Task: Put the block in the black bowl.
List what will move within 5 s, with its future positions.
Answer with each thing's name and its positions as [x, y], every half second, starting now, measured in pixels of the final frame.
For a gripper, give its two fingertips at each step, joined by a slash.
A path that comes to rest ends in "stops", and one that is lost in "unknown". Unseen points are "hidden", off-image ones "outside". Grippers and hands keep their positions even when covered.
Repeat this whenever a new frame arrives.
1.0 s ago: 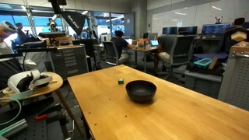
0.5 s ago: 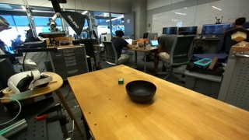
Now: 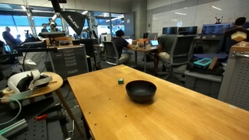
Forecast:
gripper: [63, 2]/[59, 12] [72, 7]/[67, 16] [95, 23]/[87, 28] [109, 37]/[103, 38] [121, 48]/[116, 46] [128, 61]/[125, 57] [128, 70]/[125, 66] [124, 74]/[122, 70] [123, 79]/[122, 74] [123, 82]/[122, 77] [123, 84]/[122, 80]

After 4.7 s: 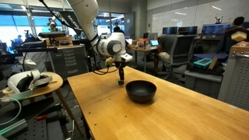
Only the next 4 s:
small green block: [121, 82] [123, 76] [125, 70] [127, 62] [133, 59] [136, 66] [138, 75] [140, 84] [143, 92]
gripper: [123, 83]/[122, 78] [123, 83]/[123, 80] [125, 76]/[125, 73] [131, 63]/[129, 61] [137, 59]/[135, 57] [141, 66]/[139, 65] [143, 77]/[141, 74] [145, 86]/[142, 83] [147, 87]/[142, 82]

